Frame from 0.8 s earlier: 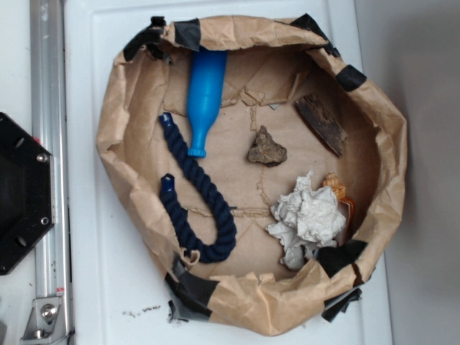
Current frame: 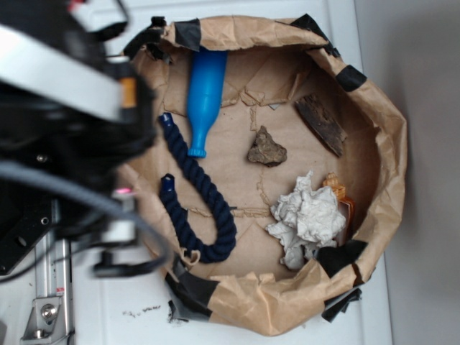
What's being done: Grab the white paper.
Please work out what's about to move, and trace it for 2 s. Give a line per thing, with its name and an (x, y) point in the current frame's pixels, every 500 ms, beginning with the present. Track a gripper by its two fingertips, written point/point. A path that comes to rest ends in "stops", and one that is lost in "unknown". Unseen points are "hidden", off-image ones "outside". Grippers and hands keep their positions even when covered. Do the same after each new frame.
robot's right gripper: (120, 129)/(116, 233) (237, 129)/(240, 209) (276, 178)/(273, 251) (317, 211)/(308, 274) (309, 217)/(307, 258)

